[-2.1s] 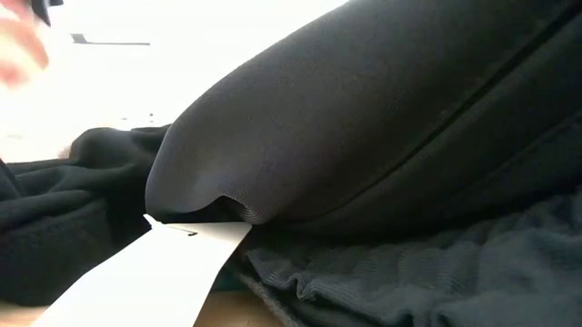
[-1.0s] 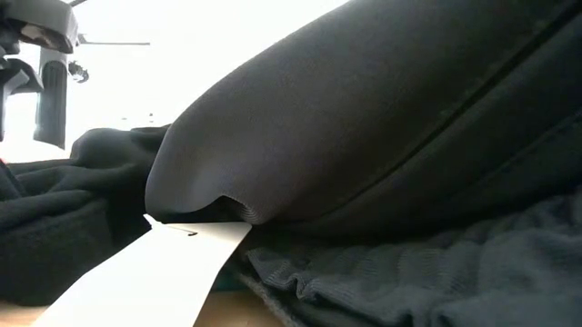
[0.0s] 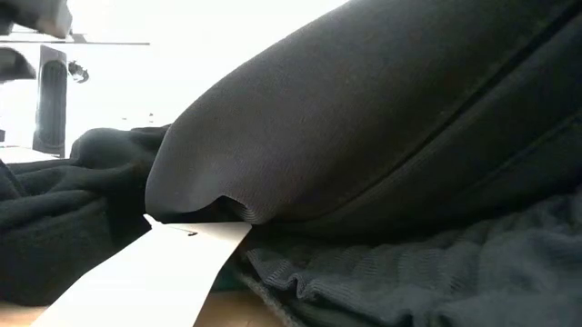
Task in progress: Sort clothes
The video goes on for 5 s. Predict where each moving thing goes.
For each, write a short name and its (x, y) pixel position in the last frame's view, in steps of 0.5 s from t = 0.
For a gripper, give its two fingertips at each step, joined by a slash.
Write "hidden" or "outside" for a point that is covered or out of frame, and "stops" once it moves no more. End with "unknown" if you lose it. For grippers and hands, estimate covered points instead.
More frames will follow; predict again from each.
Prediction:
robot's left gripper: outside (60, 60)/(57, 57) (62, 144)/(48, 140) (48, 165)/(47, 164) outside outside outside (309, 39)/(313, 34) outside outside (137, 2)/outside
robot's right gripper: outside outside outside outside outside outside outside outside outside outside (441, 95)/(423, 110)

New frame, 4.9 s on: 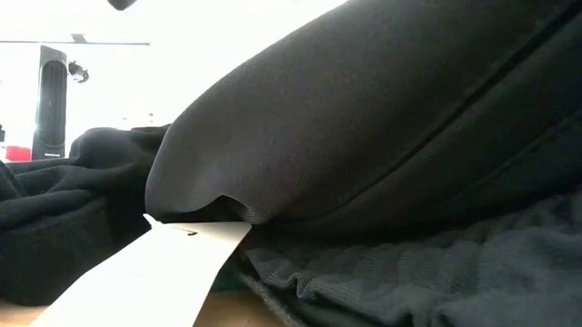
black garment with ribbed waistband: (391, 163) (388, 161) (394, 127) (399, 93) (282, 2) (311, 59) (309, 82) hidden hidden hidden (405, 64)
beige sock with red and dark stripes: hidden hidden hidden (235, 162) (232, 180) stops
robot's left gripper: outside (130, 15)/outside (139, 23)/(127, 3) (132, 31)/(121, 13) (130, 26)/(119, 8) (123, 36)/(113, 22) (122, 69)/(112, 53) (94, 127)/(84, 113) (38, 184)/(29, 180) (1, 193)/(0, 193) (65, 83)/(65, 83)
robot's right gripper: (473, 61)/(453, 82) (396, 231)/(387, 229) outside outside outside outside (272, 82)/(275, 84) (270, 172)/(285, 177) (286, 54)/(299, 72) outside outside

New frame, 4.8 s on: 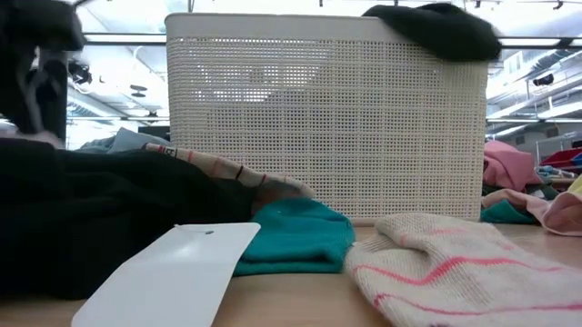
beige sock with pink stripes: (464, 276) (464, 276) (464, 276) (464, 276) (464, 276) (464, 276) (464, 276) (464, 276) (464, 277) (452, 260) (392, 165)
pale pink garment: (32, 150) (92, 103) (153, 56) (189, 27) hidden hidden hidden hidden hidden hidden hidden
robot's left gripper: (33, 134)/(33, 134) (93, 17)/(93, 17) outside outside outside (285, 45)/(286, 39) (262, 2)/outside outside (127, 44)/(113, 26) (121, 61)/(107, 42) (115, 73)/(100, 57)
robot's right gripper: outside outside outside/(514, 12) (547, 97)/(565, 115) (518, 93)/(536, 113) (519, 86)/(533, 109) (507, 55)/(509, 90) (414, 71)/(414, 112) (447, 167)/(431, 186) (442, 268)/(429, 259) (417, 16)/(417, 17)

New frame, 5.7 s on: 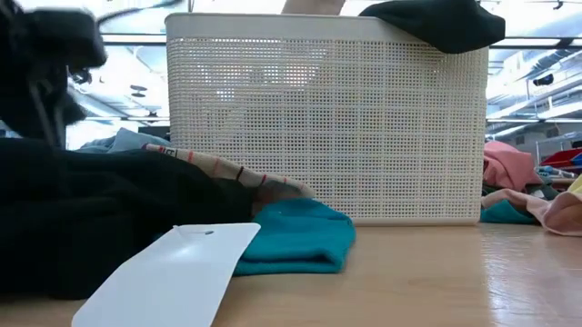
maroon garment: hidden hidden hidden (50, 127) (101, 73) (161, 21) (200, 18) (210, 30) stops
robot's left gripper: (59, 158)/(47, 150) outside outside (12, 114)/(12, 114) outside outside outside (307, 21)/(307, 21) (310, 53)/(314, 42) (259, 11)/(261, 0) (185, 31)/(186, 21)
robot's right gripper: outside (334, 26)/(341, 31) (366, 20)/(375, 28) outside outside (502, 5)/(499, 28) (496, 53)/(494, 72) (488, 60)/(486, 76) (492, 62)/(490, 76) stops

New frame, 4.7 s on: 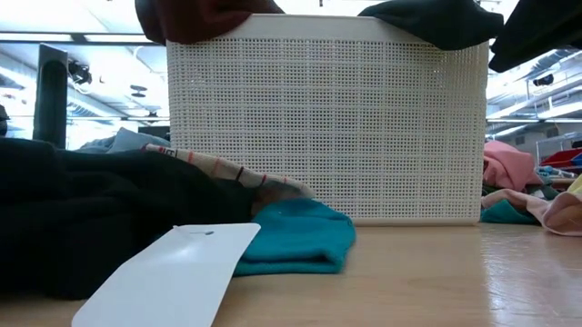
black garment with ribbed waistband: (409, 64) (409, 64) (409, 64) (409, 64) (409, 64) (409, 64) (409, 64) (409, 64) (409, 64) (409, 64) (387, 67)
maroon garment: (211, 35) (211, 35) (211, 35) (211, 35) (211, 35) (211, 35) (211, 35) (211, 35) (211, 35) (211, 35) (246, 43)
grey-blue garment: (127, 159) (127, 159) (127, 159) (127, 159) (127, 159) (127, 165) (127, 165) (125, 130) (123, 95) (168, 95) (188, 110)
robot's left gripper: (225, 13)/(226, 2) (159, 53)/(162, 45) (141, 103)/(149, 100) (132, 108)/(151, 102) (125, 132)/(138, 127) (127, 164)/(139, 172) (120, 172)/(121, 173) (122, 85)/(123, 85) outside outside (293, 34)/(294, 33)
robot's right gripper: (493, 62)/(490, 76) (494, 62)/(492, 76) (494, 62)/(491, 76) (494, 62)/(491, 76) (494, 62)/(491, 76) (490, 64)/(489, 77) (491, 63)/(488, 77) (491, 64)/(489, 78) (489, 65)/(487, 78) (496, 23)/(492, 42) (508, 0)/(502, 22)

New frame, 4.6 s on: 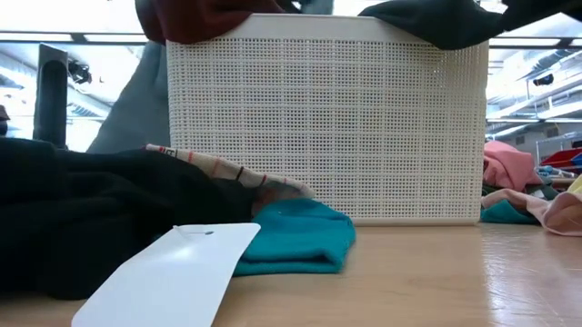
black garment with ribbed waistband: (409, 64) (382, 68) (372, 74) (361, 81) stops
maroon garment: (211, 35) (255, 45) hidden hidden hidden hidden hidden hidden hidden hidden hidden
grey-blue garment: (177, 95) (191, 114) (195, 116) (199, 118) (200, 118) (200, 118) (200, 119) (201, 121) (202, 122) (219, 107) (248, 81)
robot's left gripper: outside (297, 60)/(298, 59) (305, 156)/(308, 155) (305, 131)/(312, 127) (308, 49)/(312, 40) outside (155, 65)/(158, 59) (137, 105)/(140, 105) (155, 126)/(162, 127) (167, 113)/(167, 113) outside
robot's right gripper: (502, 15)/(497, 35) (508, 0)/(502, 22) (509, 1)/(503, 23) (510, 2)/(504, 24) (511, 2)/(504, 24) (514, 6)/(507, 27) (510, 6)/(503, 27) (508, 6)/(502, 27) (508, 6)/(502, 27) (508, 6)/(502, 27) (502, 6)/(496, 26)

